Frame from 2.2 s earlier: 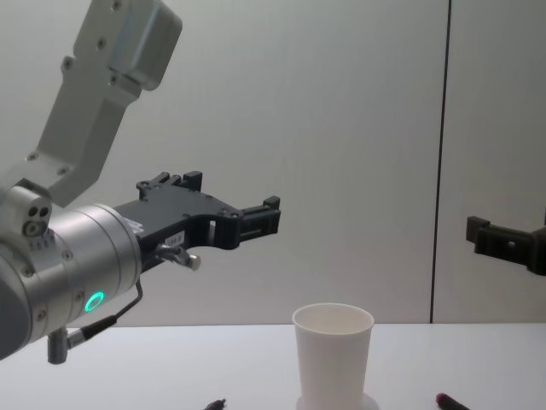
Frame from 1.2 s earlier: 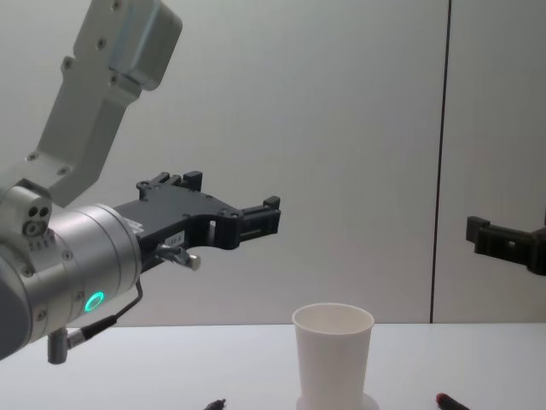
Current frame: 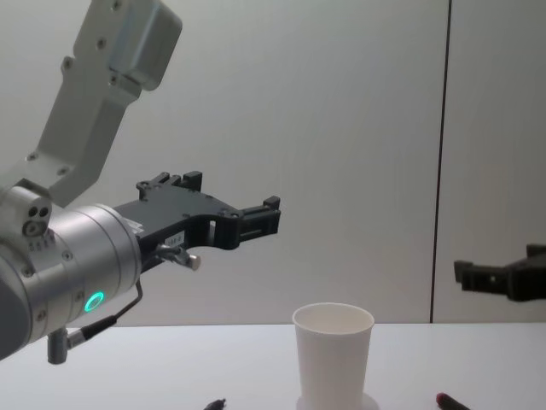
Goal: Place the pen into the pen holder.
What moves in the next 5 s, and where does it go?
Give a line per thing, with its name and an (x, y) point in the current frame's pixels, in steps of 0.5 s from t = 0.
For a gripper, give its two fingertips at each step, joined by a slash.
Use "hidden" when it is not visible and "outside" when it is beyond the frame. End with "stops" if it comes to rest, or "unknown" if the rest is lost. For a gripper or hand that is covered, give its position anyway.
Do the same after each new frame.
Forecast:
black marker with red ends: (454, 404) (454, 404) (454, 404) (454, 404) (454, 404) (454, 404) (454, 404) (454, 403) (460, 399) (469, 377) (471, 325)
right gripper: (461, 270)/(532, 253) (461, 310)/(531, 297) (458, 343)/(526, 332) (450, 364)/(517, 353) (450, 382)/(514, 370) (449, 398)/(512, 387) (448, 408)/(506, 405) (461, 408)/(489, 408) (463, 403)/(477, 399) (456, 372)/(471, 365) (449, 311)/(466, 303)

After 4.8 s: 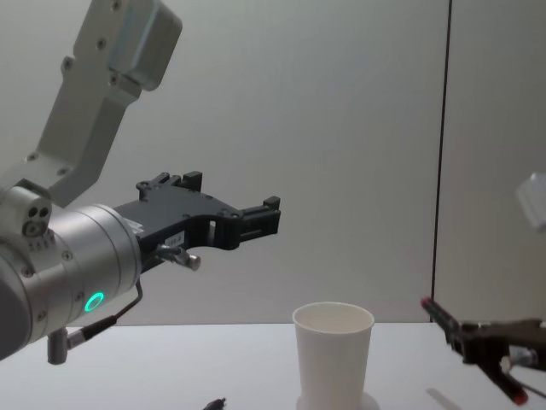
black marker with red ends: (474, 351) (466, 286) (440, 221) (398, 206) (364, 213) (344, 231) (328, 243) (320, 256) (324, 276) (355, 317) (361, 325)
right gripper: (452, 337)/(468, 330) (445, 271)/(462, 263) (423, 206)/(442, 198) (380, 190)/(398, 182) (347, 196)/(364, 188) (326, 213)/(342, 205) (311, 227)/(327, 218) (304, 238)/(320, 229) (298, 249)/(322, 236) (287, 252)/(334, 232) (289, 243)/(345, 221)

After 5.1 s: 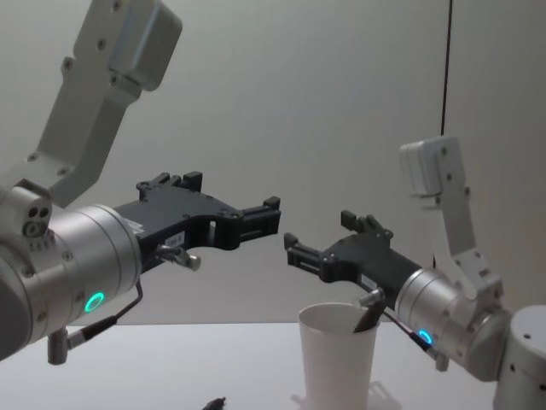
left gripper: (195, 177)/(273, 202) (195, 177)/(273, 202) (195, 177)/(273, 202) (195, 177)/(273, 202) (193, 180)/(272, 206) (188, 198)/(265, 221) (180, 241)/(255, 261) (171, 300)/(241, 317) (161, 347)/(226, 363) (148, 379)/(213, 395) (141, 402)/(205, 408)
right gripper: (290, 240)/(347, 219) (319, 199)/(381, 184) (364, 175)/(430, 167) (413, 188)/(483, 183) (455, 208)/(528, 204) (468, 218)/(541, 214) (475, 223)/(544, 219) stops

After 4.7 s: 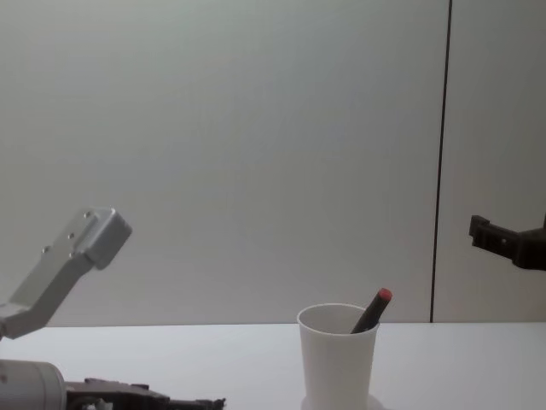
left gripper: (142, 390)/(207, 407) (140, 408)/(203, 408) (133, 408)/(196, 408) (124, 408)/(187, 408) (119, 408)/(182, 408) (119, 408)/(183, 408) (120, 408)/(184, 408) (124, 408)/(186, 408) (131, 408)/(191, 408) (144, 408)/(183, 408) (158, 408)/(174, 408)

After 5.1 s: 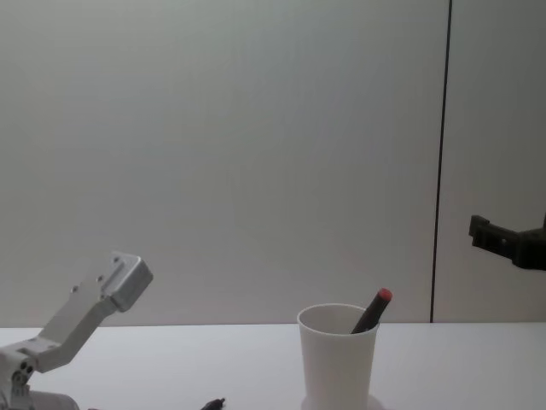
black ballpoint pen: (212, 406) (196, 403) (180, 363) (186, 299) (206, 235) (247, 194) (272, 182) (281, 179) stops
left gripper: (160, 408)/(172, 408) (160, 408)/(174, 408) (156, 364)/(170, 368) (165, 297)/(179, 303) (182, 235)/(196, 241) (219, 198)/(234, 206) (242, 187)/(257, 196) (251, 184)/(265, 193) stops
right gripper: (477, 225)/(544, 221) (477, 225)/(544, 221) (477, 225)/(544, 221) (477, 225)/(544, 221) (477, 225)/(544, 221) (477, 225)/(544, 221) (477, 225)/(544, 221) (467, 218)/(540, 213) (430, 190)/(501, 185) (394, 167)/(456, 179) (359, 145)/(411, 172)

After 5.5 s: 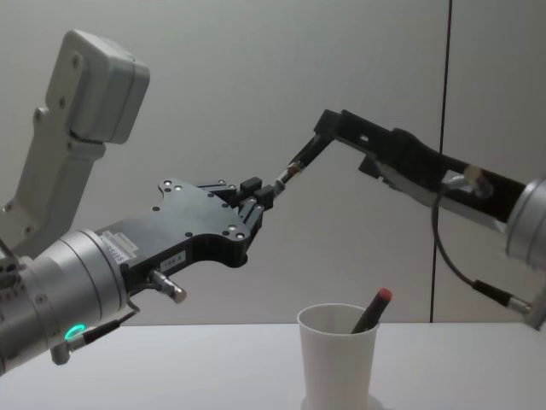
black ballpoint pen: (283, 179) (283, 179) (284, 175) (285, 169) (290, 159) (293, 153) (297, 151) (324, 161) (341, 182) (338, 216) (331, 236)
left gripper: (253, 184)/(268, 192) (253, 184)/(268, 192) (253, 184)/(268, 192) (254, 183)/(269, 192) (252, 181)/(272, 193) (242, 173)/(288, 202) (230, 168)/(299, 211) stops
right gripper: (323, 123)/(366, 166) (301, 125)/(342, 167) (299, 126)/(322, 147) (310, 121)/(319, 130) (316, 111)/(323, 118) (322, 102)/(329, 109) (329, 97)/(336, 103) (344, 111)/(352, 113) (349, 138)/(358, 134) (338, 177)/(349, 170) (329, 196)/(341, 189)

